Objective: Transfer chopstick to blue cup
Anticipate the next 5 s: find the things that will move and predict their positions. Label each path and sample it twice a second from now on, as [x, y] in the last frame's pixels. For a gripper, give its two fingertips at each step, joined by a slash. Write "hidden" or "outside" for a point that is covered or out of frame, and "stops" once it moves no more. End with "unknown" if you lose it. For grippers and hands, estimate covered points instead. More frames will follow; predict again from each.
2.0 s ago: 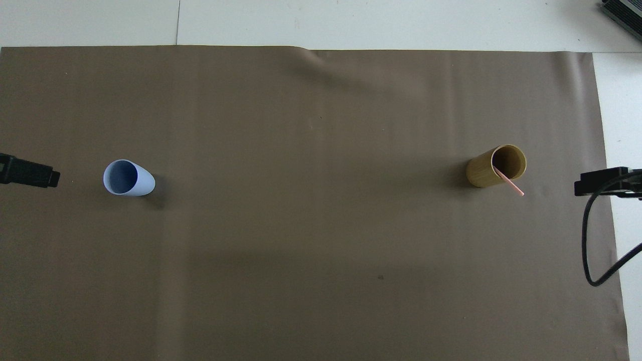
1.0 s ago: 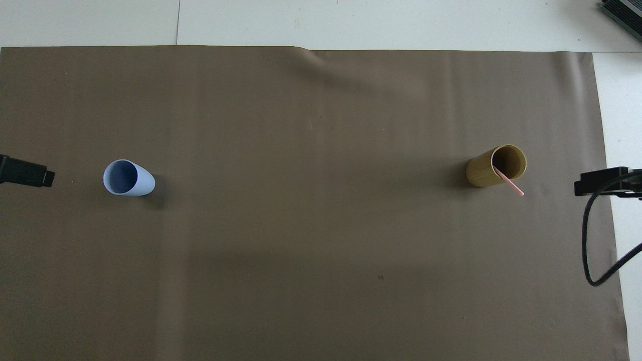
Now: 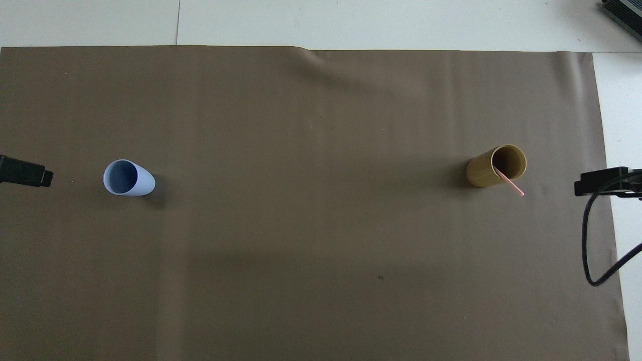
robot's left gripper: [43, 178]/outside [43, 178]/outside [43, 178]/outside [43, 178]/outside [48, 178]/outside [63, 165]/[4, 156] [77, 165]/[29, 157] [113, 171]/[73, 165] [122, 175]/[86, 170] [119, 176]/[110, 176] [113, 175]/[111, 175]

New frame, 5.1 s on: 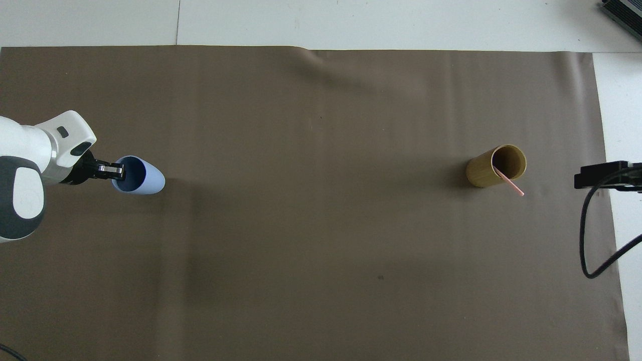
blue cup: [138, 175] [237, 178] [312, 192] [345, 201] stops
pink chopstick: [502, 175] [502, 175] [502, 175] [502, 175] [504, 175] [504, 175] [504, 175] [504, 175] [504, 176] [508, 177] [540, 181]
robot's left gripper: [120, 174]/[118, 174] [222, 179]/[220, 179] [308, 194]/[306, 194] [334, 203]/[330, 203] [341, 183]/[311, 188] [287, 177]/[241, 177] [159, 159]/[105, 153] [77, 175]/[19, 167] [73, 180]/[15, 172] [65, 180]/[6, 173] [65, 180]/[5, 173]
robot's right gripper: [639, 186]/[579, 182] [640, 186]/[580, 182] outside/[585, 181] [640, 189]/[580, 185] [607, 185]/[554, 182] [557, 184]/[513, 181] [537, 183]/[496, 180] [524, 192]/[501, 190] [515, 191]/[509, 191] [518, 191]/[514, 190] [556, 200]/[552, 199]

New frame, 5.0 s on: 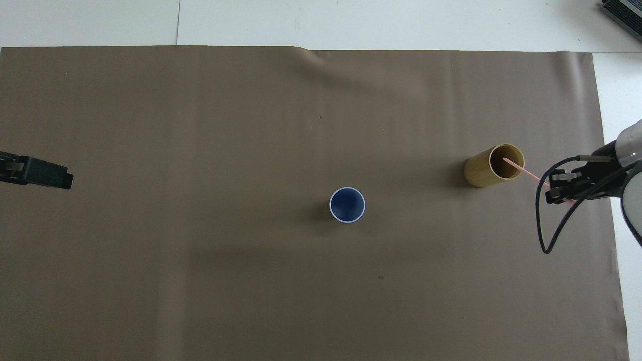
pink chopstick: [538, 179] [565, 204] [560, 216] [522, 219] [465, 219] [409, 227] [372, 222] [355, 216] [349, 213] [352, 213] [358, 213]
robot's right gripper: [553, 198]/[549, 198] [583, 226]/[578, 225] [575, 240]/[570, 239] [549, 242]/[544, 240] [474, 240]/[469, 238] [407, 246]/[402, 243] [370, 236]/[366, 233] [360, 229]/[356, 226] [347, 222]/[344, 219] [349, 224]/[345, 221] [399, 201]/[361, 182]

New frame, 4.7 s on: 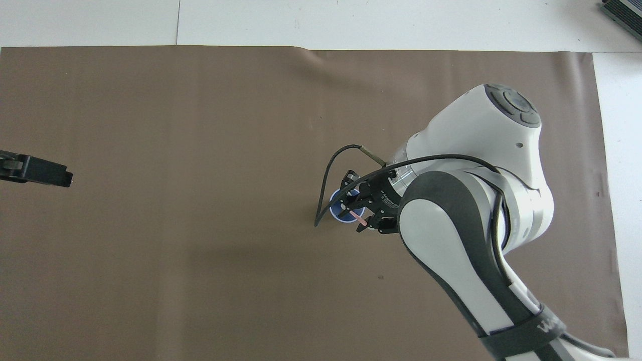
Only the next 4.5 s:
robot's left gripper: [64, 178]/[5, 171] [62, 175]/[2, 168] [47, 177]/outside [43, 182]/outside stops
robot's right gripper: [357, 226]/[342, 215] [424, 181]/[379, 166] [488, 150]/[436, 146] [549, 161]/[489, 154] [640, 181]/[577, 161] [630, 192]/[573, 174] [636, 190]/[577, 178] [636, 192]/[573, 183] [634, 202]/[573, 192] unknown

